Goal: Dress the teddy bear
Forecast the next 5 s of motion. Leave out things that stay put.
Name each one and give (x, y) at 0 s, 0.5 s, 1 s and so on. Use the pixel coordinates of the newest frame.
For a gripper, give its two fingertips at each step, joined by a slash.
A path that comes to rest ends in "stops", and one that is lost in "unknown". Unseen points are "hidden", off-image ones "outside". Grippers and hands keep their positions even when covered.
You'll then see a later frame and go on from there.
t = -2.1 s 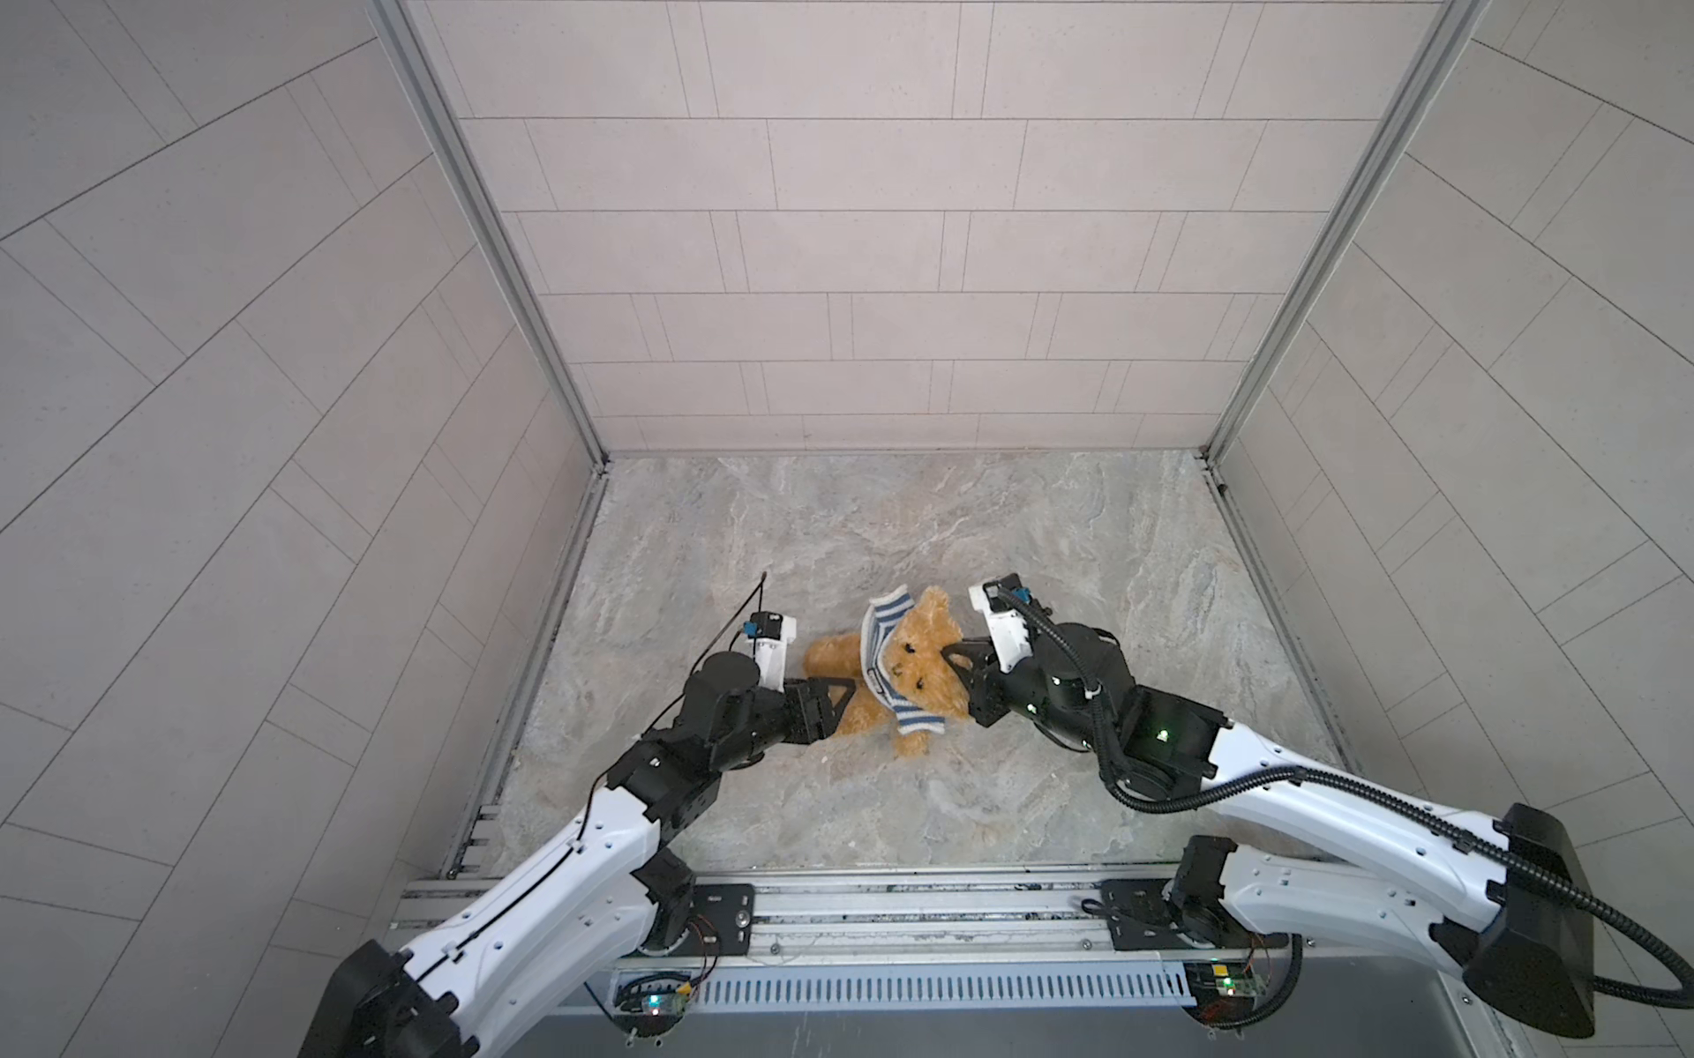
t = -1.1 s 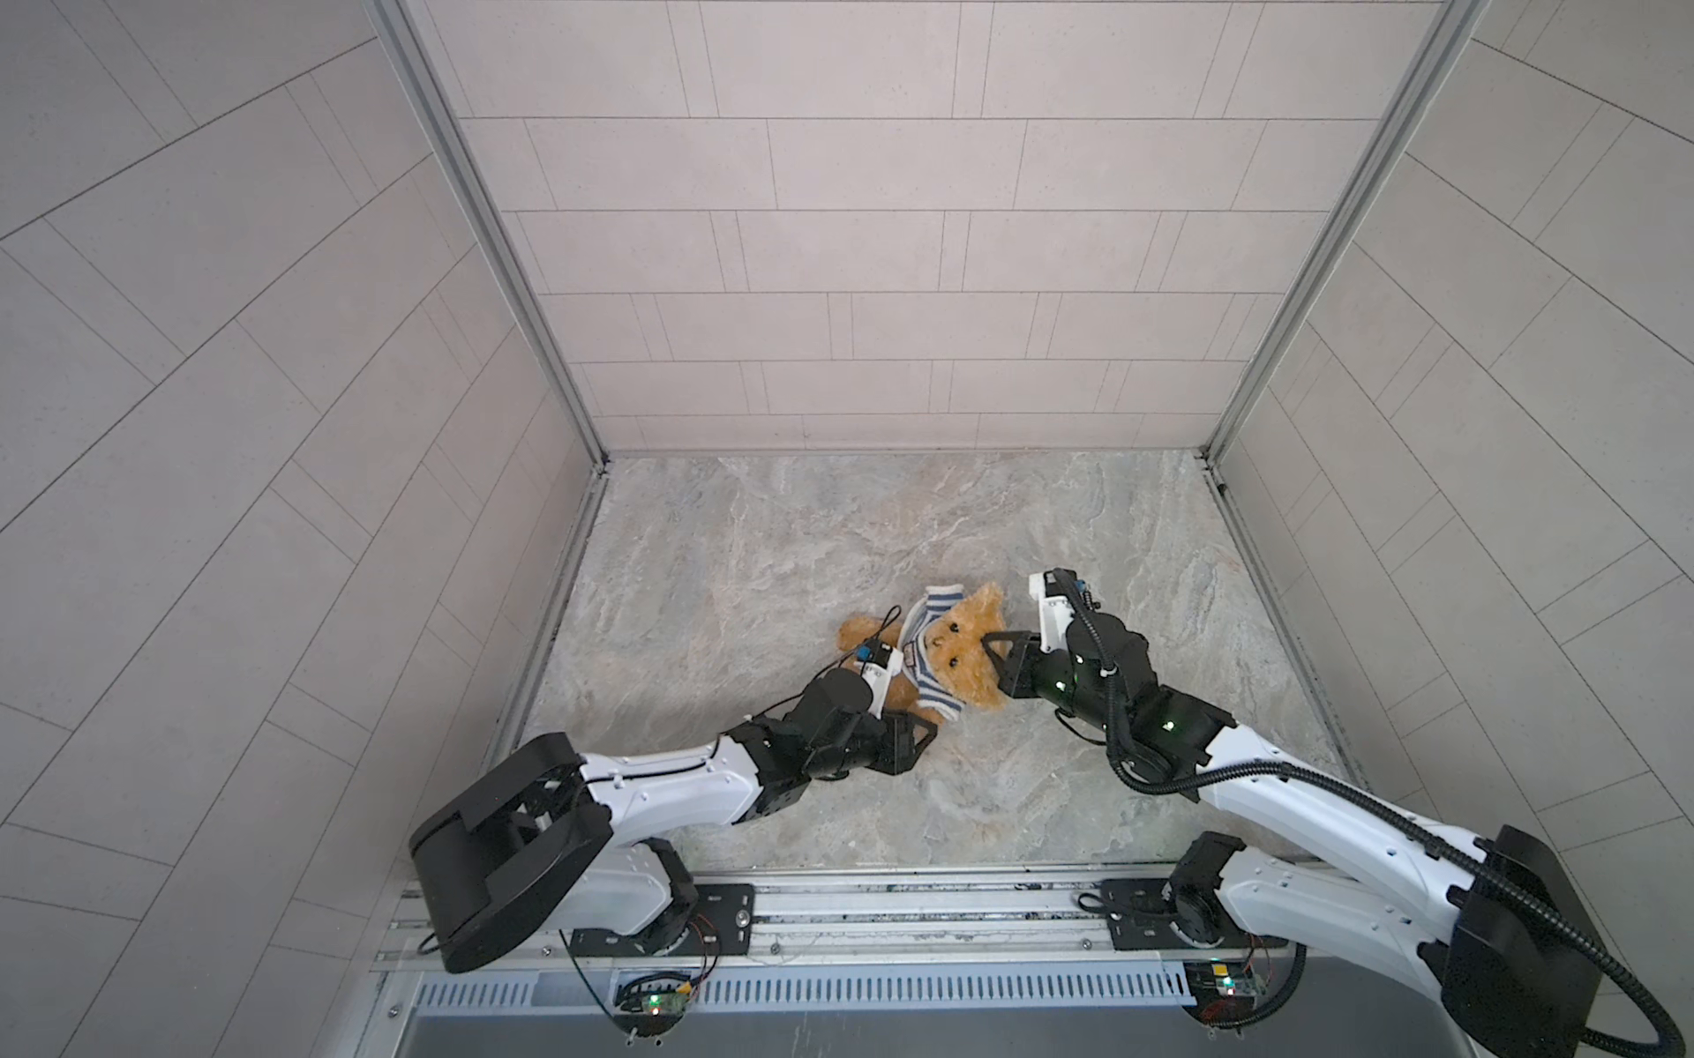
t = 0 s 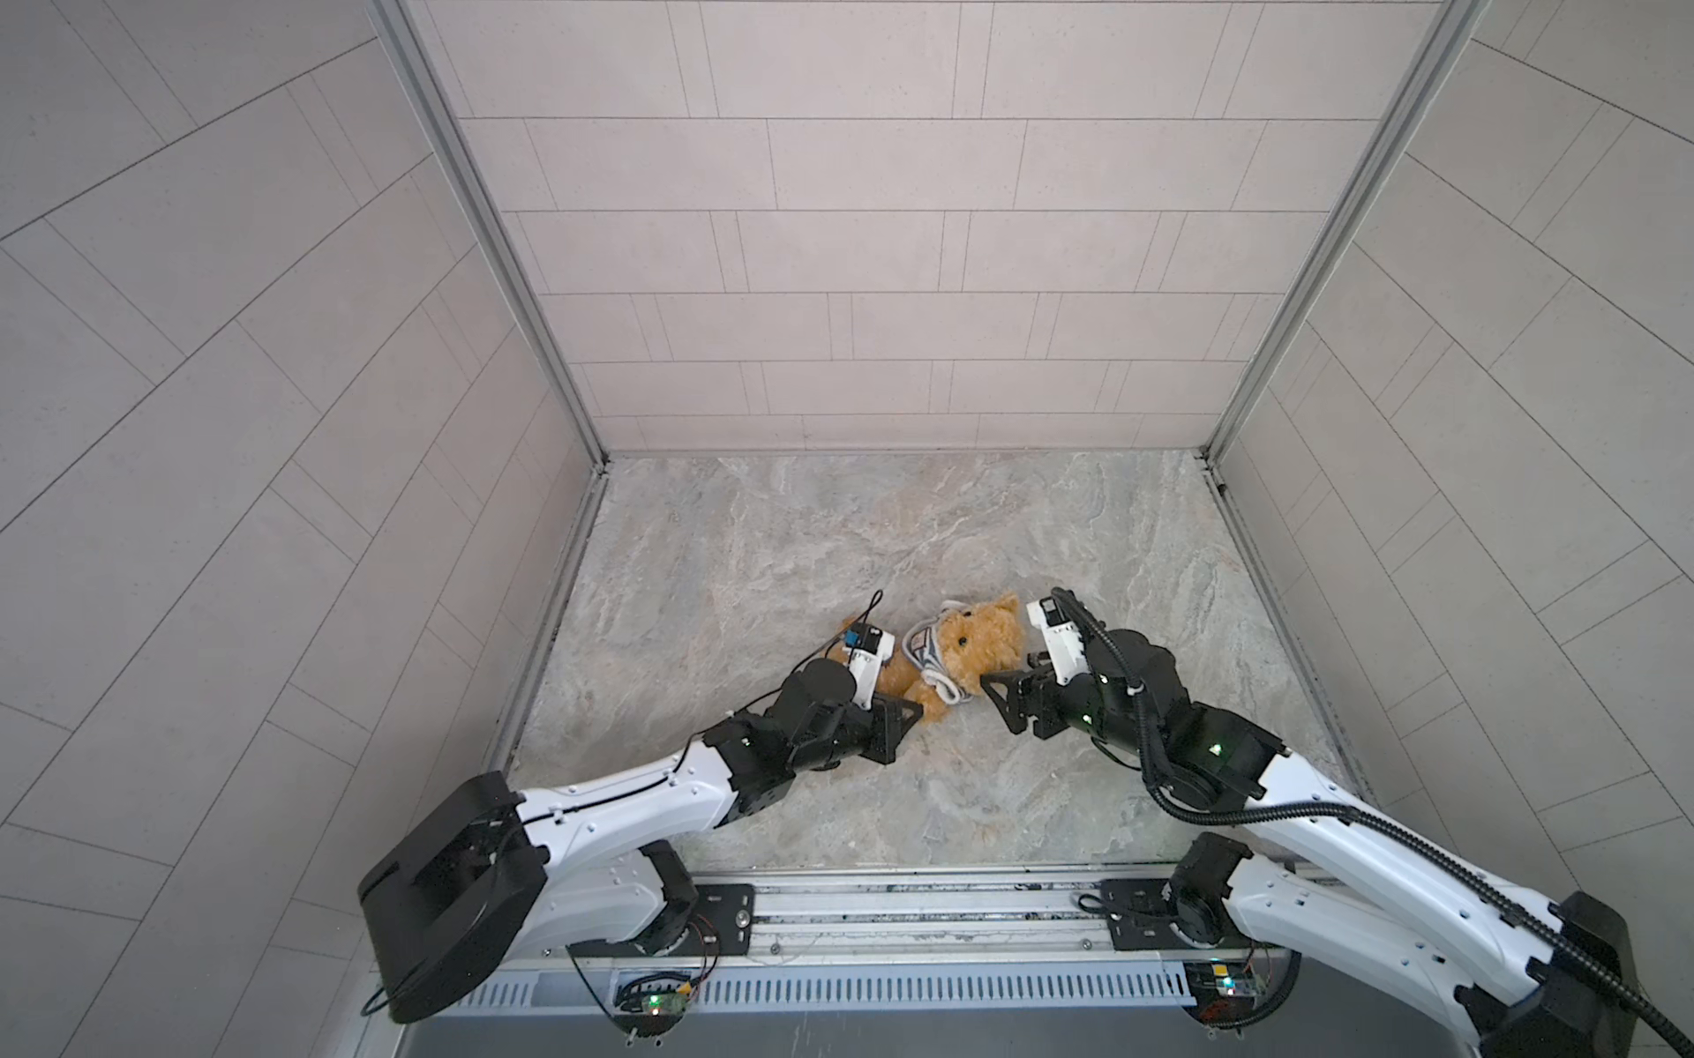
brown teddy bear: (934, 664) (934, 665) (934, 666) (935, 667) (938, 667) (945, 673) (957, 688) (968, 707) (973, 714) (956, 703) (944, 707)
blue and white striped sweater: (934, 661) (934, 663) (934, 665) (936, 668) (940, 670) (947, 679) (958, 698) (972, 717) (979, 726) (952, 712) (932, 716)
left gripper: (924, 706)/(916, 706) (919, 694)/(911, 699) (914, 682)/(906, 692) (915, 672)/(907, 685) (927, 665)/(919, 678) (937, 681)/(929, 692) (942, 729)/(936, 736) (962, 764)/(956, 770) (965, 772)/(959, 779) (920, 745)/(915, 752) (899, 741)/(893, 749)
right gripper: (982, 677)/(993, 688) (987, 670)/(998, 682) (992, 663)/(1003, 675) (996, 659)/(1006, 672) (997, 660)/(1006, 674) (1005, 664)/(1013, 678) (1022, 671)/(1030, 686) (1035, 673)/(1042, 692) (1043, 675)/(1051, 694) (1026, 679)/(1034, 696) (995, 713)/(1013, 709)

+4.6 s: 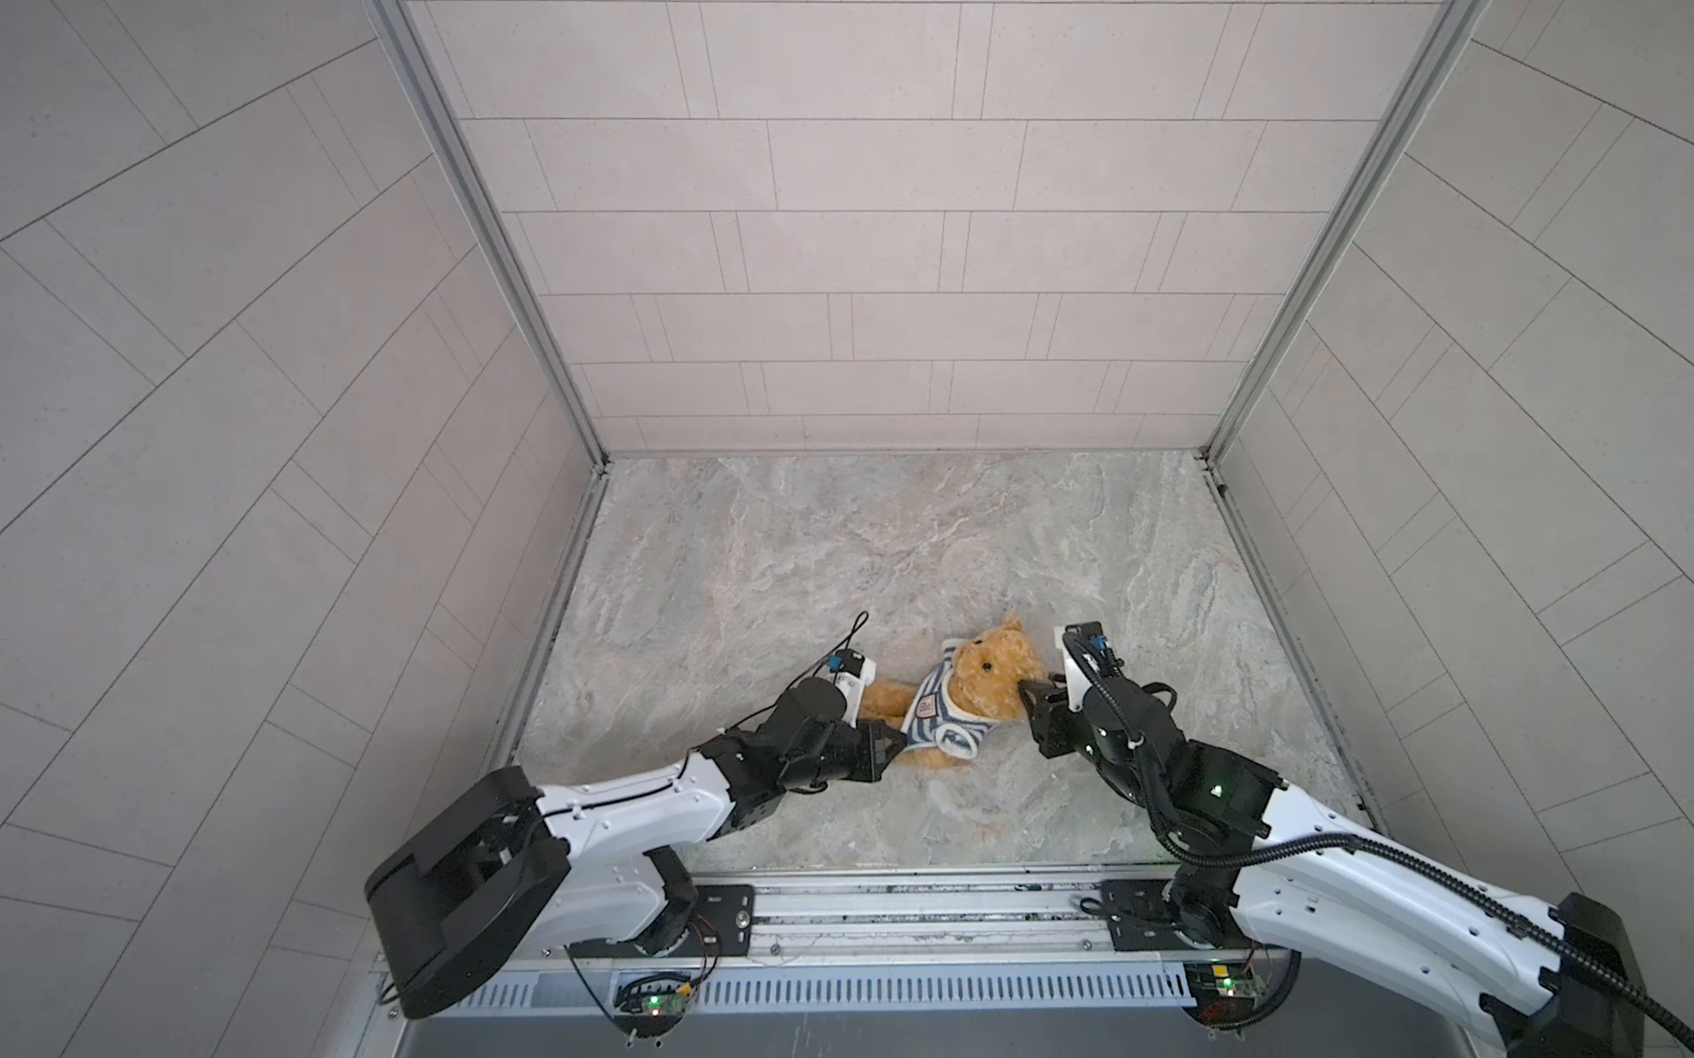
left gripper: (908, 735)/(903, 743) (897, 743)/(891, 751) (892, 746)/(887, 754) (892, 746)/(887, 754) (892, 744)/(887, 752) (892, 738)/(887, 746) (895, 723)/(890, 731) (914, 731)/(909, 739) (924, 752)/(919, 759) (892, 774)/(887, 779) (881, 766)/(876, 773)
right gripper: (1019, 680)/(1027, 696) (989, 721)/(1010, 713) (974, 740)/(1000, 719) (970, 747)/(999, 713) (967, 753)/(1000, 698) (965, 744)/(1000, 701) (970, 717)/(1004, 687) (979, 708)/(1011, 673) (987, 711)/(1018, 672) (998, 719)/(1027, 674) (1005, 719)/(1034, 674)

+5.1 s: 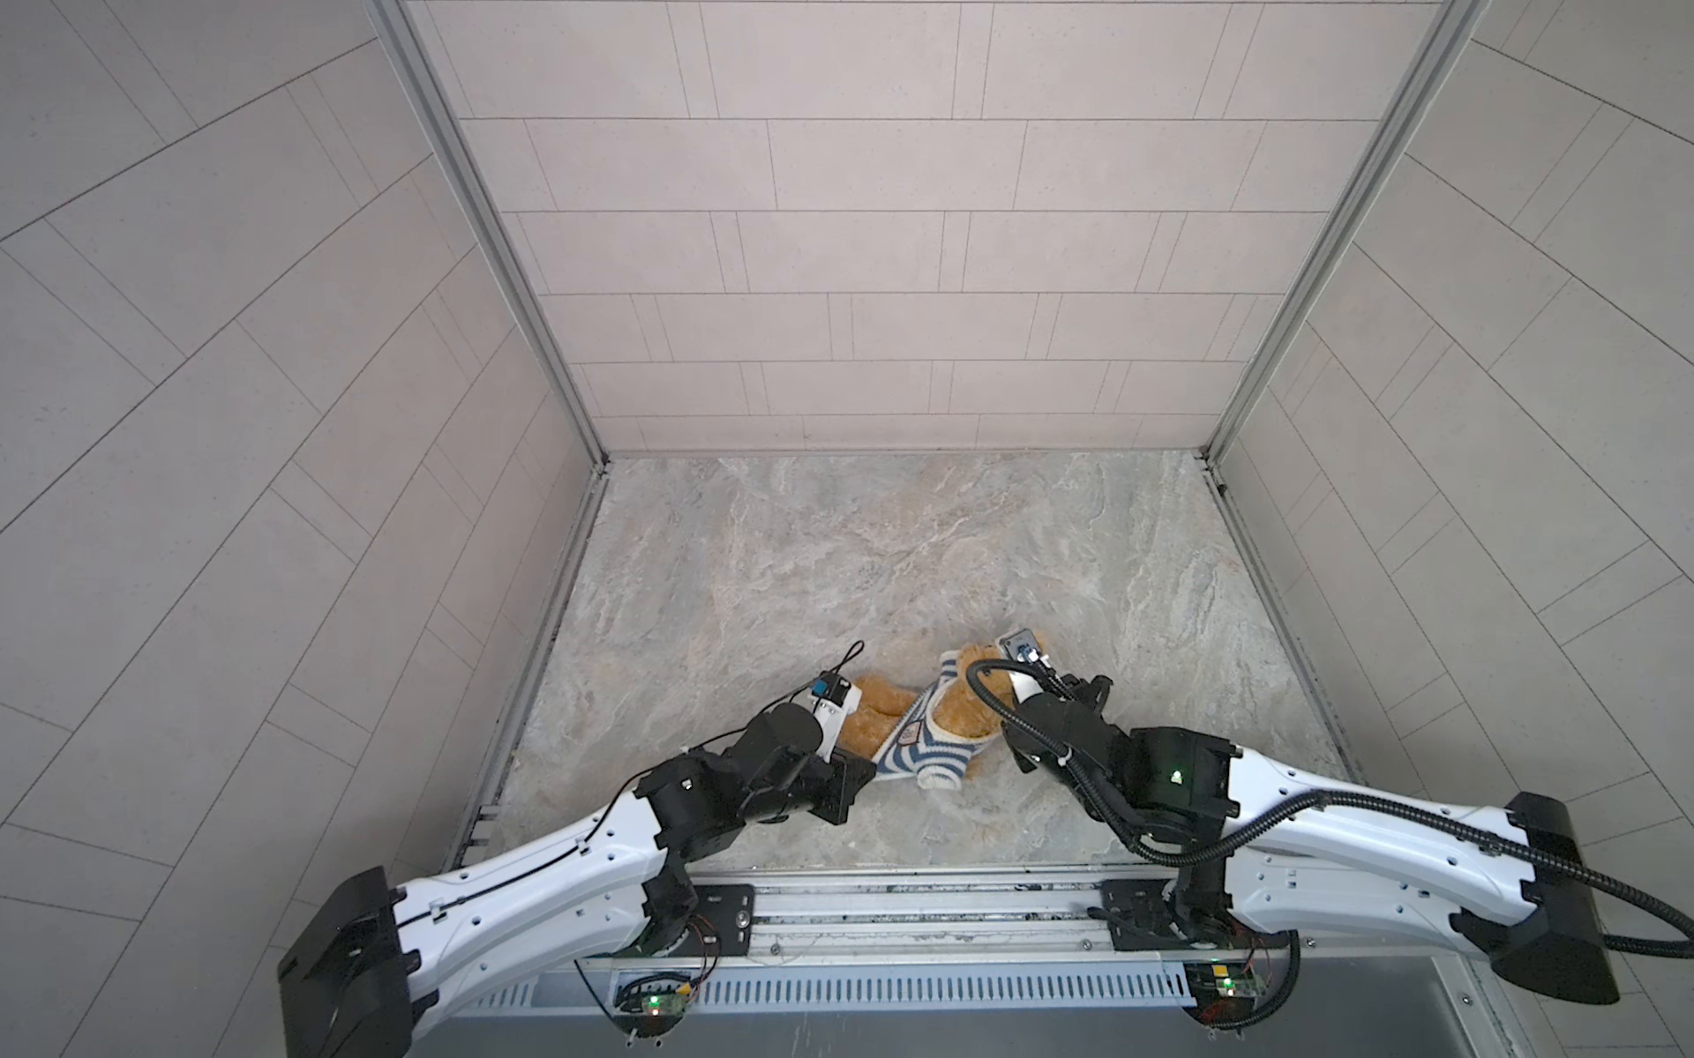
brown teddy bear: (942, 712) (944, 703) (953, 695) (953, 689) (942, 686) (936, 683) (934, 684) (933, 683) (932, 682) (934, 685) (899, 734)
left gripper: (879, 764)/(873, 772) (888, 753)/(882, 761) (913, 736)/(907, 746) (950, 741)/(945, 750) (928, 724)/(923, 736) (942, 726)/(937, 738) (935, 724)/(932, 737) (930, 723)/(926, 737) (921, 719)/(916, 733) (908, 722)/(903, 730) (877, 696)/(872, 706)
right gripper: (1006, 719)/(1035, 674) (1010, 713)/(1037, 672) (1001, 712)/(1029, 670) (992, 712)/(1019, 667) (990, 703)/(1014, 667) (985, 697)/(1008, 665) (985, 694)/(1009, 667) (981, 693)/(1006, 668) (982, 690)/(1006, 669) (993, 690)/(1011, 674) (979, 723)/(987, 694)

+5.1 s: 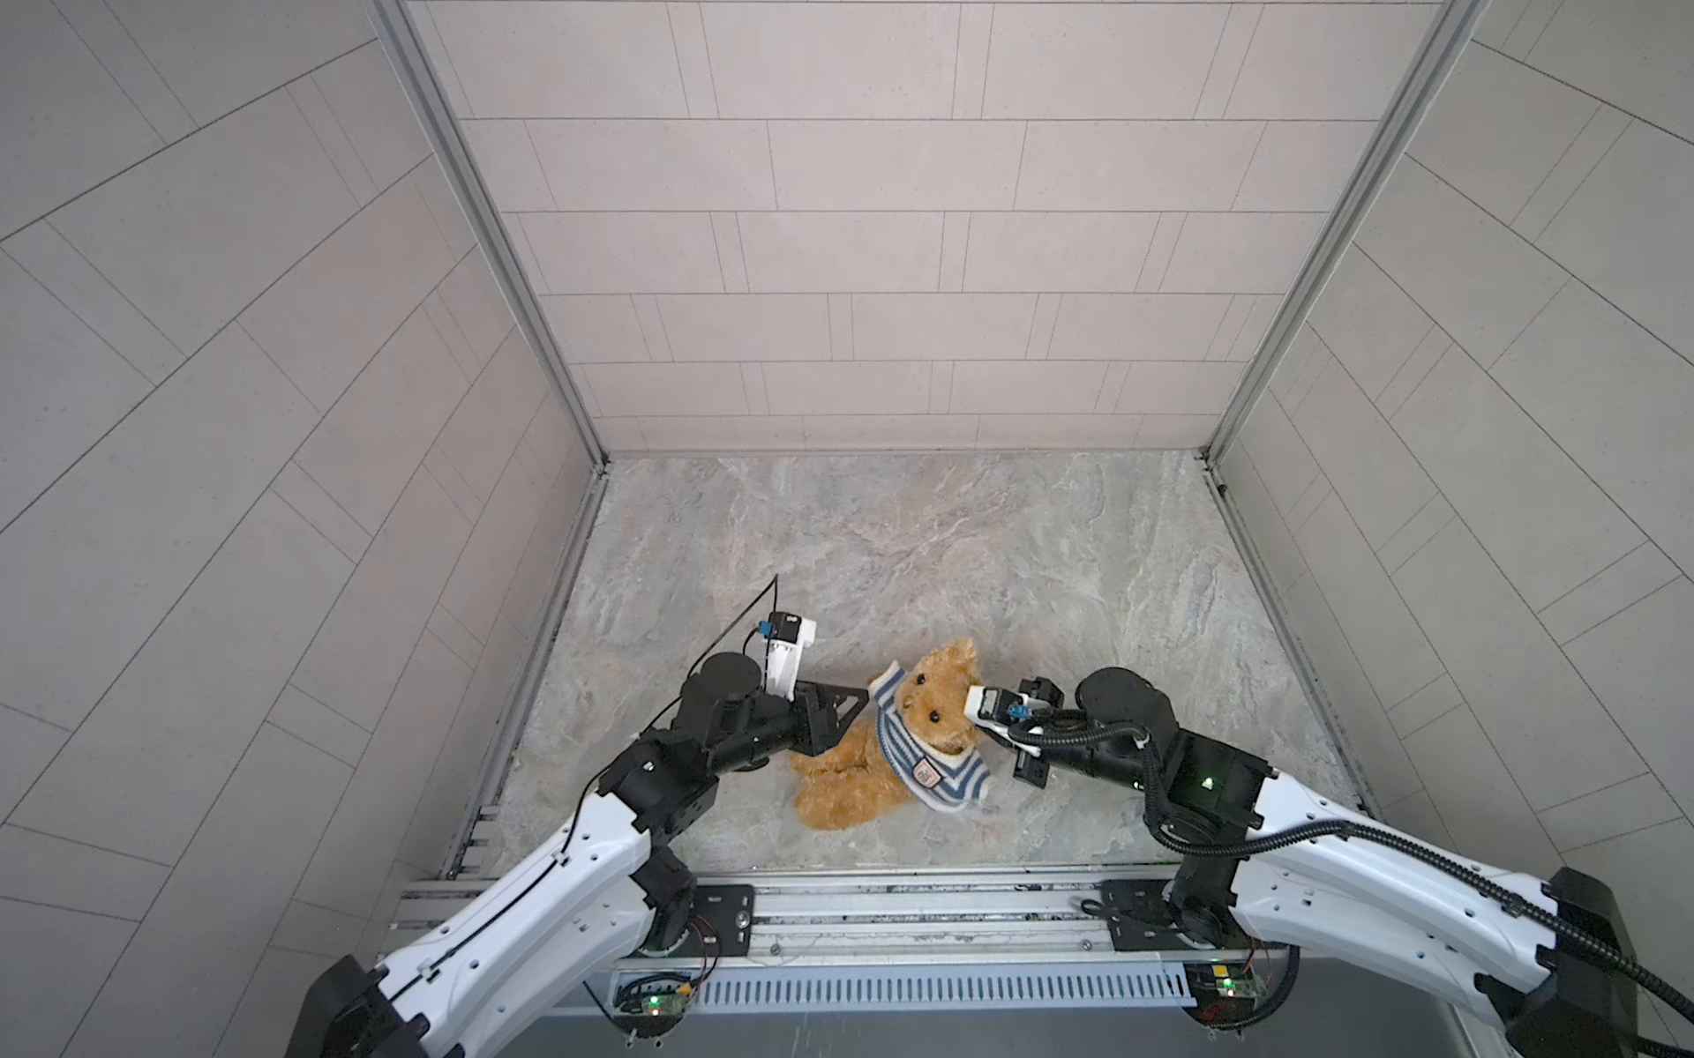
brown teddy bear: (892, 743) (885, 756) (886, 756) (882, 759) (881, 761) (869, 714) (860, 682) (861, 709) stops
blue and white striped sweater: (924, 751) (923, 762) (921, 762) (917, 764) (916, 762) (882, 704) (861, 680) (881, 697) stops
left gripper: (871, 690)/(865, 701) (870, 685)/(864, 696) (842, 665)/(834, 678) (866, 672)/(858, 683) (871, 674)/(865, 687) (860, 641)/(853, 656) (862, 632)/(856, 650) (867, 656)/(859, 671) (860, 669)/(853, 684) (853, 682)/(847, 696) (889, 717)/(881, 725)
right gripper: (977, 730)/(982, 698) (975, 740)/(979, 708) (983, 745)/(984, 711) (987, 748)/(985, 714) (983, 744)/(983, 710) (966, 733)/(982, 689) (951, 708)/(982, 665) (941, 713)/(962, 672) (938, 706)/(955, 673) stops

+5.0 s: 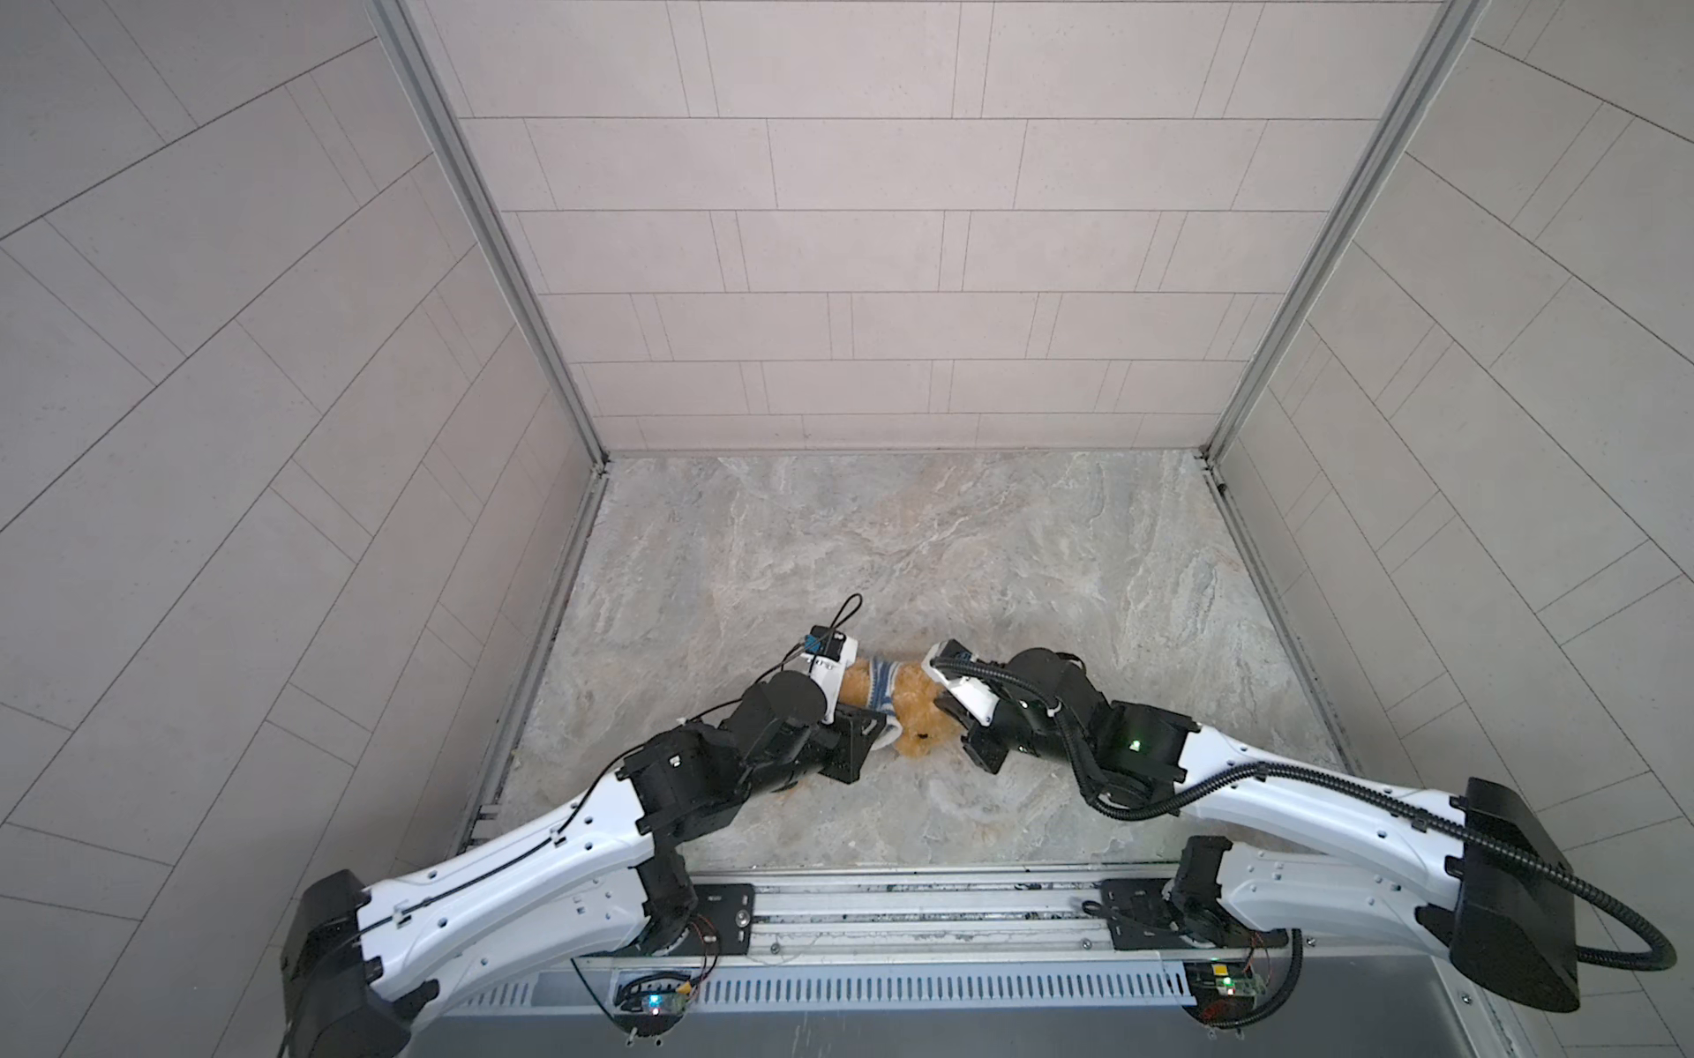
left gripper: (889, 717)/(881, 725) (879, 685)/(873, 706) (889, 693)/(884, 714) (887, 688)/(882, 707) (868, 680)/(861, 696) (837, 675)/(832, 687) (812, 677)/(809, 685) (805, 677)/(802, 685) (821, 678)/(815, 691) stops
right gripper: (934, 701)/(945, 677) (940, 706)/(950, 682) (940, 706)/(950, 682) (944, 706)/(955, 685) (957, 703)/(965, 686) (969, 701)/(977, 687) (974, 701)/(981, 688) (972, 701)/(980, 688) (968, 695)/(977, 683) (961, 685)/(972, 674) (954, 674)/(967, 666)

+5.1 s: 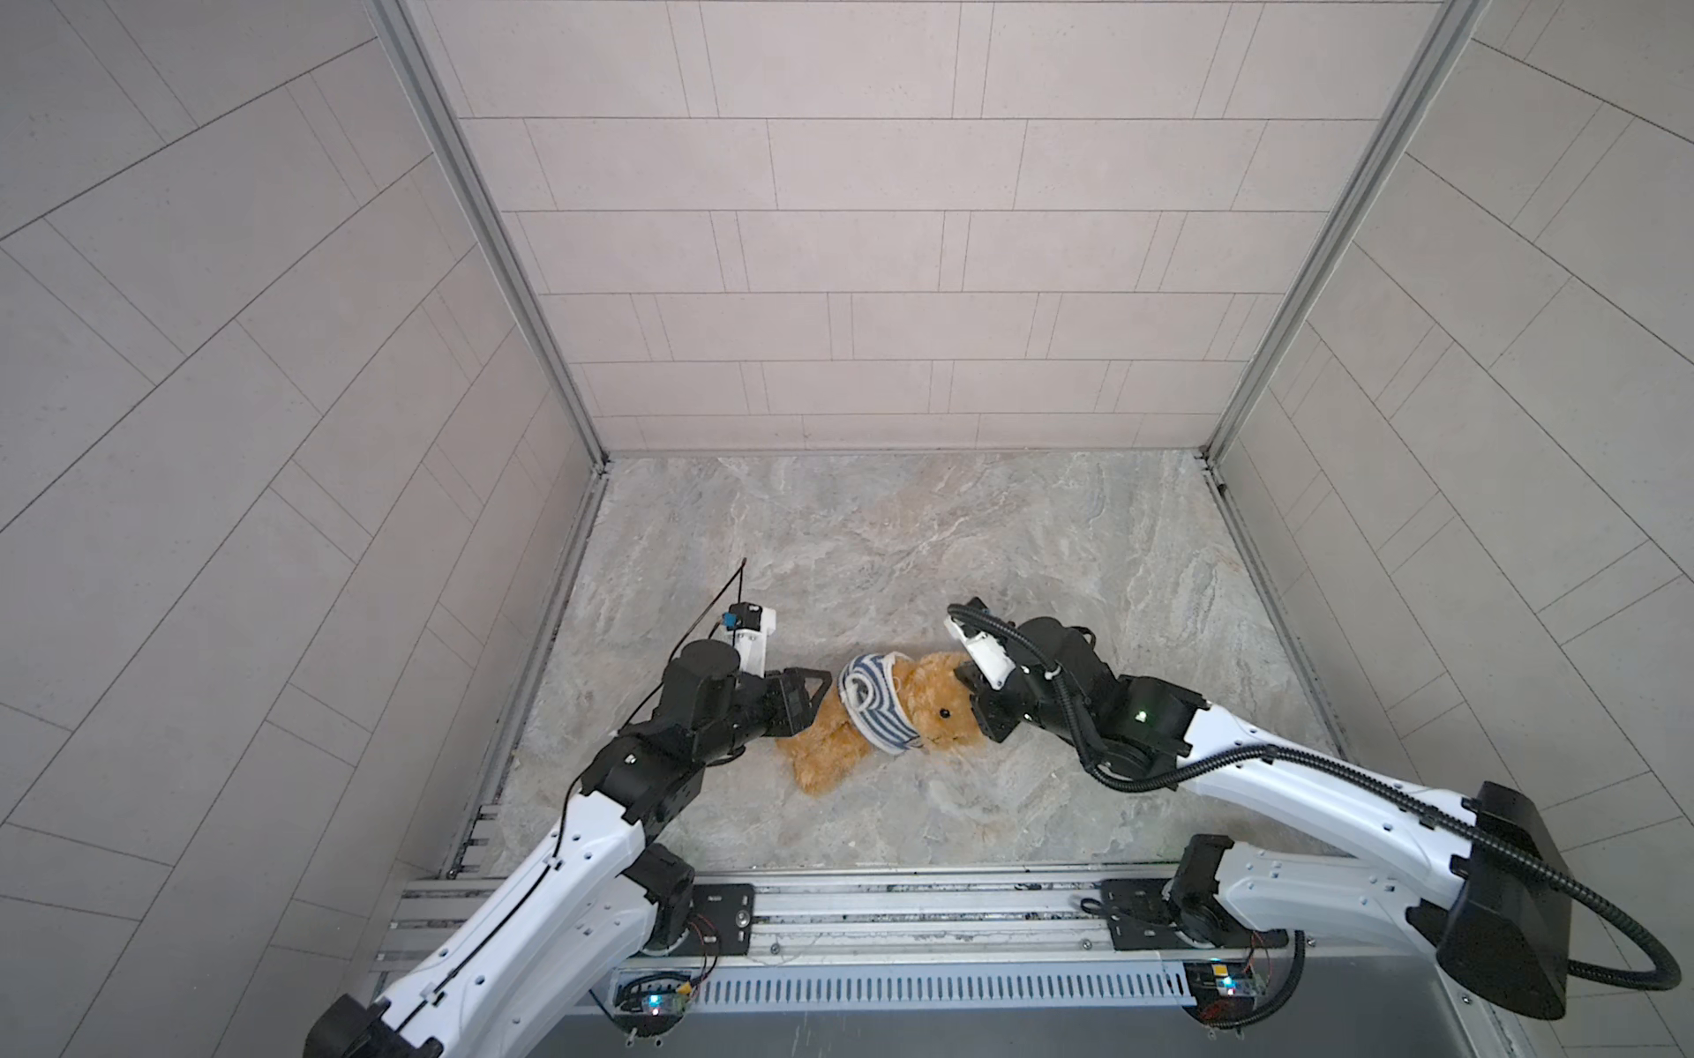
brown teddy bear: (881, 712) (895, 696) (898, 691) (899, 687) (893, 685) (887, 685) (889, 685) (889, 685) (899, 678) (921, 664) (932, 653)
blue and white striped sweater: (879, 704) (890, 693) (893, 687) (893, 683) (884, 685) (873, 683) (873, 685) (873, 682) (886, 681) (907, 676) (916, 667)
left gripper: (834, 672)/(823, 693) (873, 696)/(861, 715) (887, 702)/(876, 716) (879, 697)/(871, 709) (854, 701)/(849, 712) (843, 700)/(838, 710) (849, 694)/(843, 705) (853, 690)/(847, 701) (856, 679)/(847, 693) (868, 675)/(857, 691) (889, 693)/(879, 709)
right gripper: (953, 672)/(966, 664) (957, 643)/(970, 653) (960, 636)/(973, 650) (964, 635)/(975, 649) (968, 637)/(979, 651) (967, 648)/(982, 655) (973, 703)/(1006, 676) (958, 740)/(990, 703) (954, 717)/(977, 690) (951, 690)/(972, 678) (948, 685)/(969, 674)

